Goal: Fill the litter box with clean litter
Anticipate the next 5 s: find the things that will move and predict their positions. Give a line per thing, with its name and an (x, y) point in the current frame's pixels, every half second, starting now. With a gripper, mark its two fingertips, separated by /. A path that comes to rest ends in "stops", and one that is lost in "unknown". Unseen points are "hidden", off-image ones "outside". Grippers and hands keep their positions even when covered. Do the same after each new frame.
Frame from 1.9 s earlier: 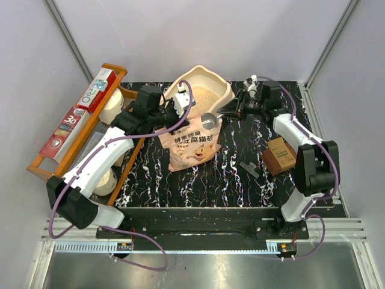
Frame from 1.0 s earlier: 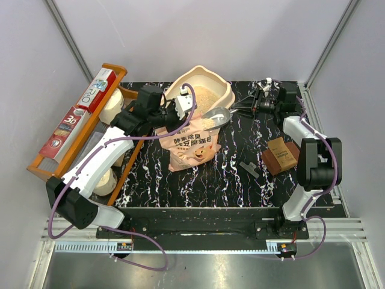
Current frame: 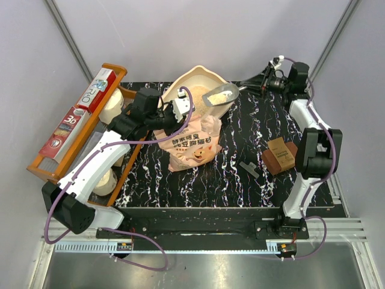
metal scoop: (224, 94) (216, 71) (217, 72) (218, 97) (212, 124) (210, 124) (209, 126) (209, 129) (213, 125) (218, 122) (221, 122)
robot's left gripper: (187, 125)/(187, 125) (187, 126)/(187, 126) (183, 134)/(183, 134) (185, 127)/(185, 127) (185, 127)/(185, 127) (186, 122)/(186, 122) (190, 124)/(190, 124) (195, 124)/(195, 124) stops
robot's right gripper: (241, 85)/(241, 87) (232, 56)/(235, 57) (217, 69)/(221, 68) (229, 84)/(232, 82) (217, 113)/(219, 111) (212, 110)/(215, 109) (211, 127)/(214, 127) (210, 130)/(213, 130) (217, 119)/(219, 121) (229, 111)/(230, 114) (232, 111)/(233, 113)

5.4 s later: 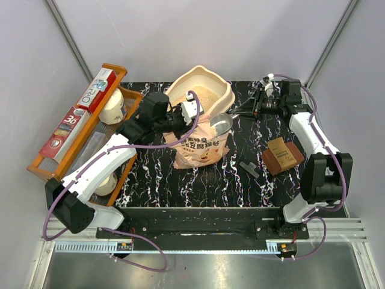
metal scoop: (223, 123) (225, 121) (227, 120) (227, 121) (230, 109) (232, 84) (232, 80) (232, 78) (231, 81) (224, 96) (217, 123)
pink cat litter bag: (199, 141) (199, 141) (198, 141) (197, 142) (193, 143) (190, 148) stops
robot's left gripper: (196, 125)/(196, 125) (196, 125)/(196, 125) (195, 124)/(195, 124) (194, 124)/(194, 124) (191, 124)/(191, 124) (185, 133)/(185, 133) stops
robot's right gripper: (234, 112)/(235, 114) (235, 111)/(236, 113) (240, 108)/(241, 111) (241, 113)/(241, 116) (246, 101)/(246, 104) (250, 75)/(250, 78) (242, 63)/(245, 64) (244, 67)/(247, 69) (237, 70)/(241, 69) (234, 81)/(237, 80) (229, 111)/(231, 110)

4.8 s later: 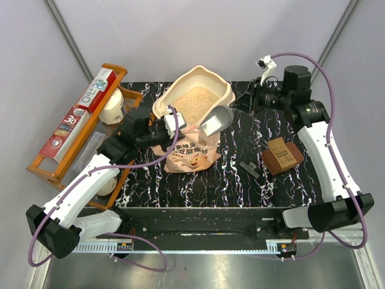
metal scoop: (218, 119) (213, 132) (215, 130) (214, 133) (213, 132) (215, 129) (219, 124) (221, 122) (225, 122) (227, 125) (228, 124)
robot's left gripper: (185, 136)/(185, 136) (186, 136)/(186, 136) (196, 136)/(196, 136) (197, 135)/(197, 135) (197, 135)/(197, 135) (195, 132)/(195, 132) (196, 131)/(196, 131) (195, 130)/(195, 130) (195, 131)/(195, 131) stops
robot's right gripper: (230, 105)/(233, 104) (219, 118)/(221, 116) (217, 121)/(221, 120) (215, 132)/(219, 131) (207, 134)/(210, 134) (220, 122)/(221, 124) (229, 116)/(230, 119) (234, 109)/(235, 111) (238, 109)/(239, 111) (242, 113)/(242, 115) (242, 118)/(241, 121)

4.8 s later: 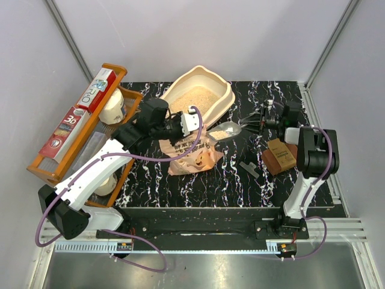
metal scoop: (227, 131) (227, 115) (218, 104) (209, 93) (203, 82) (208, 74) (213, 97) (218, 120) (223, 127) (216, 129) (214, 131)
robot's left gripper: (193, 132)/(193, 132) (191, 132)/(191, 132) (192, 138)/(192, 138) (201, 146)/(201, 146) (202, 147)/(202, 147) (199, 143)/(199, 143) (192, 133)/(192, 133) (192, 132)/(192, 132) (192, 132)/(192, 132) (193, 132)/(193, 132) (195, 132)/(195, 132)
robot's right gripper: (240, 122)/(240, 125) (245, 105)/(244, 108) (245, 80)/(246, 82) (217, 85)/(219, 85) (207, 73)/(210, 73) (211, 64)/(215, 63) (229, 87)/(232, 85) (226, 106)/(228, 104) (231, 113)/(233, 110) (215, 118)/(218, 116) (216, 129)/(220, 128)

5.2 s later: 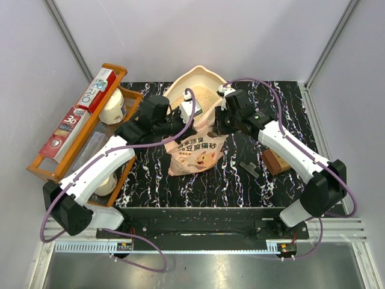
metal scoop: (213, 132) (211, 132) (217, 129) (221, 126) (223, 124) (225, 123) (228, 122) (227, 120) (226, 110) (227, 89) (222, 82)
robot's left gripper: (197, 132)/(197, 132) (201, 132)/(201, 132) (201, 131)/(201, 131) (199, 130)/(199, 130) (198, 131)/(198, 131) (198, 131)/(198, 131) (198, 131)/(198, 131) (197, 131)/(197, 131) (195, 131)/(195, 131) (189, 137)/(189, 137) (186, 143)/(186, 143)
robot's right gripper: (215, 130)/(219, 130) (212, 133)/(215, 132) (218, 124)/(220, 125) (230, 116)/(231, 118) (235, 112)/(236, 114) (236, 111)/(237, 112) (242, 110)/(242, 112) (240, 115)/(240, 118) (242, 108)/(241, 111) (246, 79)/(246, 81) (233, 79)/(235, 81)

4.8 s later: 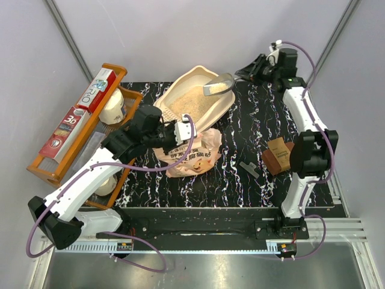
metal scoop: (221, 84) (223, 78) (207, 87) (210, 91) (213, 120) (217, 131) (210, 134) (210, 133) stops
robot's left gripper: (187, 142)/(187, 142) (186, 147)/(186, 147) (186, 147)/(186, 147) (186, 146)/(186, 146) (185, 144)/(185, 144) (183, 142)/(183, 142) (184, 141)/(184, 141) (187, 136)/(187, 136) (191, 137)/(191, 137) (198, 137)/(198, 137) (196, 136)/(196, 136)
robot's right gripper: (236, 74)/(238, 76) (232, 69)/(235, 70) (213, 75)/(216, 76) (215, 80)/(218, 78) (220, 107)/(222, 104) (223, 119)/(225, 116) (213, 123)/(215, 121) (211, 124)/(215, 122) (211, 136)/(214, 135) (205, 138)/(208, 138) (218, 122)/(220, 124)

